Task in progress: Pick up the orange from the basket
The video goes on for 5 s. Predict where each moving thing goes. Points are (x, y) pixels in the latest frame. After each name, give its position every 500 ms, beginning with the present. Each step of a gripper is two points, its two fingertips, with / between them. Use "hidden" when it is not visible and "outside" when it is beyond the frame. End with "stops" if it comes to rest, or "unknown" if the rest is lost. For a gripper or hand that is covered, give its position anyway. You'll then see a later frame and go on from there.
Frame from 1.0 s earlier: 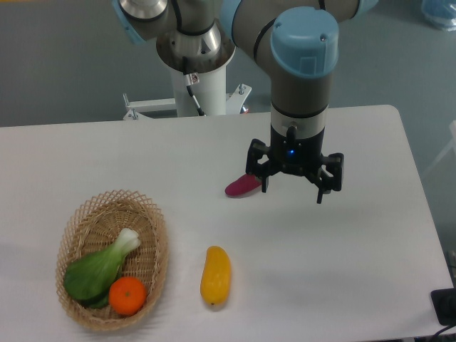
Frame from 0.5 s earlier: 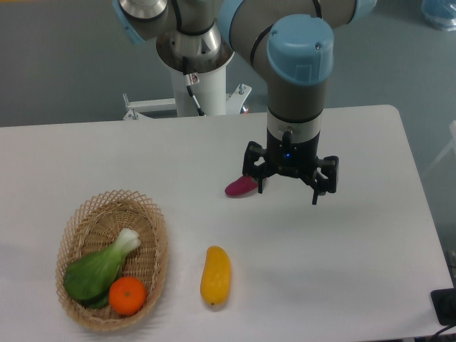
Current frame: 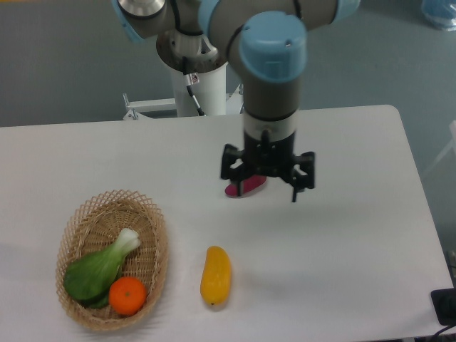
orange: (128, 296) (128, 296) (128, 296) (128, 296) (128, 296) (127, 296) (127, 297) (126, 299) (127, 299) (124, 293) (123, 276)
gripper: (289, 197)/(239, 192) (214, 201)/(167, 214) (150, 236)/(106, 254) (138, 269)/(96, 292) (136, 272)/(95, 295) (137, 276)/(98, 299) (139, 281)/(100, 303) (140, 285)/(101, 307) (139, 287)/(109, 305) (138, 280)/(106, 297) (138, 265)/(103, 276)

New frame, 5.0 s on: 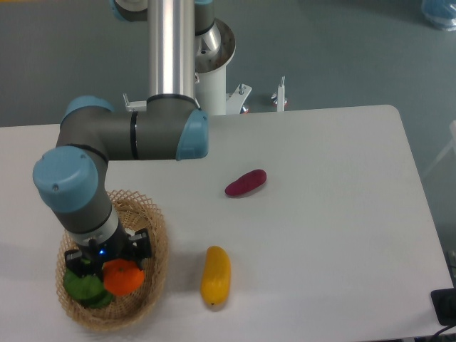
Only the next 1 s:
orange: (123, 276) (181, 260) (239, 243)
gripper: (138, 265)/(103, 276) (171, 252)/(134, 258) (256, 239)/(219, 236)

